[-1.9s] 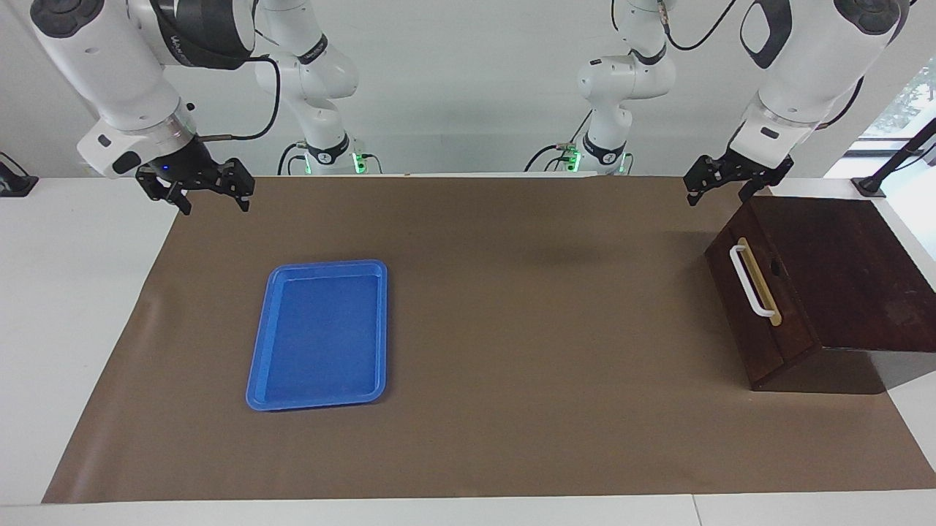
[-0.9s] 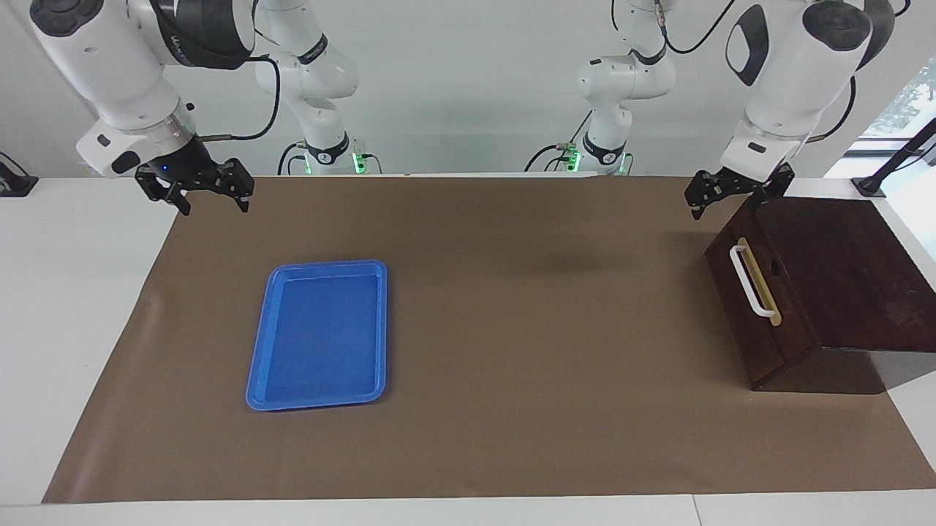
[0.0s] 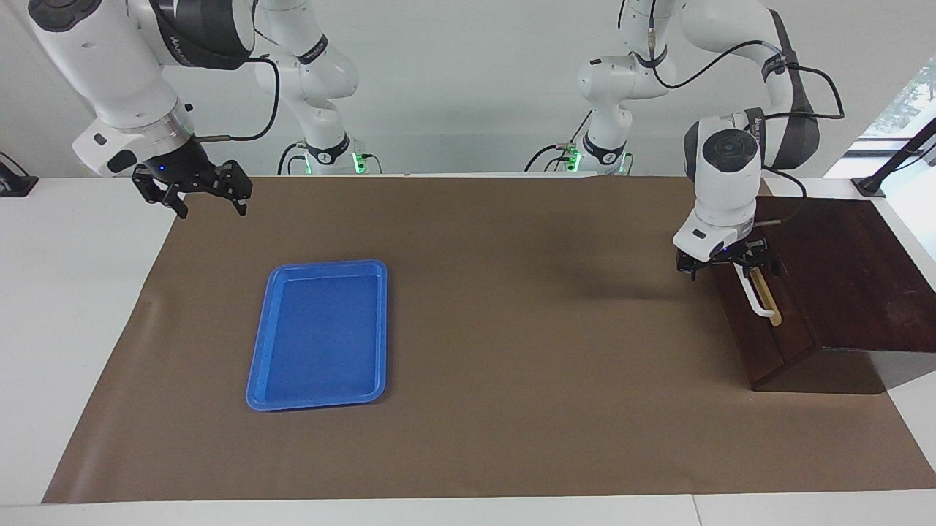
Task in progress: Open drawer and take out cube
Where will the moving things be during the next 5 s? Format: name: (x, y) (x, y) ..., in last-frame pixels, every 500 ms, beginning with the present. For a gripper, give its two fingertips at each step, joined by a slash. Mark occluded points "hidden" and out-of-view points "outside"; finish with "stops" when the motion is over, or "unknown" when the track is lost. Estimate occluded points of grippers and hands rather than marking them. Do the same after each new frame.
wooden drawer with white handle: (818, 288) (818, 288) (813, 288) (752, 289) (740, 289) stops
yellow cube: hidden hidden hidden (727, 267) (714, 267) (714, 267) (714, 267) (714, 267) (714, 267) (715, 261) (677, 244)
robot's left gripper: (695, 277)/(744, 274) (705, 286)/(752, 283) (698, 291)/(745, 288) (634, 293)/(679, 291) (622, 292)/(666, 289) (659, 271)/(702, 256) (750, 272)/(760, 238) (748, 281)/(734, 247) (733, 285)/(716, 252) (728, 283)/(717, 264) (706, 258)/(690, 238)
robot's right gripper: (186, 214)/(241, 211) (185, 214)/(240, 211) (184, 214)/(238, 211) (185, 214)/(239, 212) (185, 214)/(239, 212) (185, 214)/(239, 212) (185, 214)/(240, 212) (185, 214)/(240, 212) (186, 215)/(240, 213) (189, 214)/(242, 213) (227, 207)/(270, 218)

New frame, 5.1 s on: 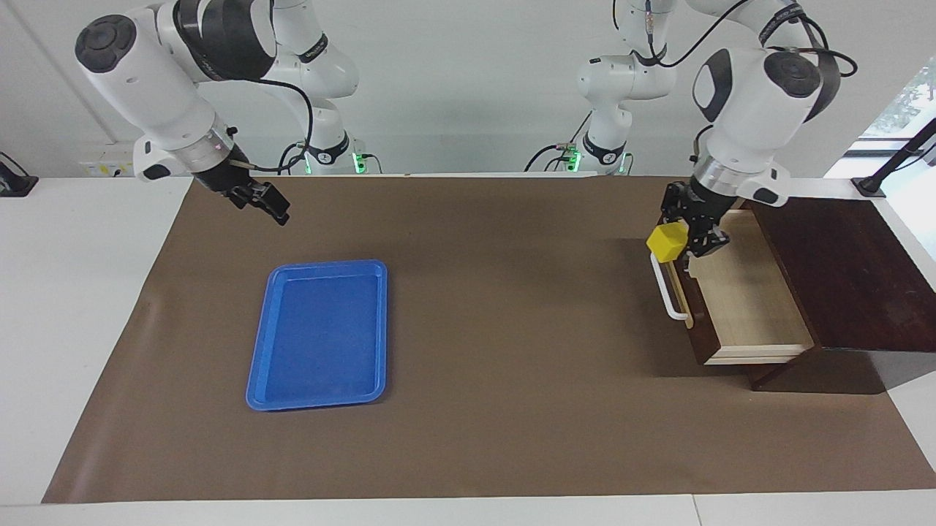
yellow cube: (667, 241) (607, 235) (518, 234) (499, 233) (485, 230) (480, 229) (480, 228) (479, 227) (481, 226) (479, 229) (439, 249)
robot's left gripper: (691, 258)/(676, 237) (586, 243)/(575, 223) (535, 248)/(525, 229) (506, 248)/(496, 230) (497, 246)/(488, 227) (496, 245)/(487, 227) (496, 244)/(487, 226) (496, 243)/(488, 225) (497, 243)/(488, 224) (562, 272)/(540, 240) (663, 304)/(637, 269)
robot's right gripper: (237, 206)/(277, 220) (340, 212)/(361, 240) (407, 216)/(420, 250) (444, 215)/(459, 248) (451, 222)/(465, 256) (462, 217)/(476, 250) (467, 214)/(482, 247) (472, 221)/(483, 245) (474, 225)/(483, 245) (476, 223)/(485, 243) (428, 250)/(432, 272)

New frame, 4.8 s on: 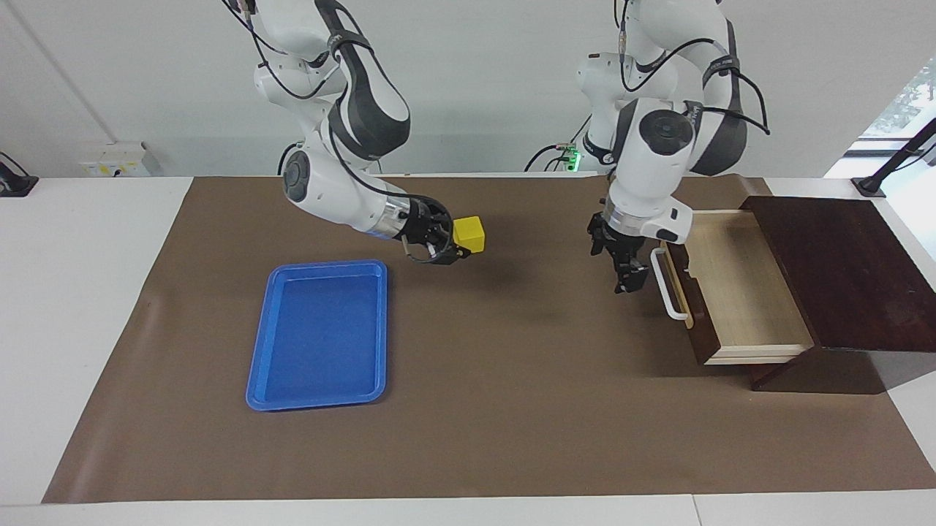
wooden drawer with white handle: (740, 289) (742, 290) (775, 290) (809, 288) (818, 288) stops
yellow cube: (468, 235) (395, 269) (334, 307) (320, 325) (327, 327) stops
robot's left gripper: (627, 293)/(603, 259) (694, 310)/(671, 274) (726, 309)/(711, 272) (781, 305)/(763, 270) (740, 312)/(732, 277) (735, 265)/(754, 236) (717, 226)/(762, 218) (709, 210)/(756, 207) stops
robot's right gripper: (457, 234)/(464, 255) (374, 275)/(375, 297) (322, 306)/(321, 328) (319, 324)/(315, 346) (327, 321)/(324, 342) (325, 312)/(320, 348) (318, 297)/(315, 334) (265, 252)/(290, 275) (212, 215)/(261, 216) (202, 210)/(257, 207) (199, 205)/(253, 203)

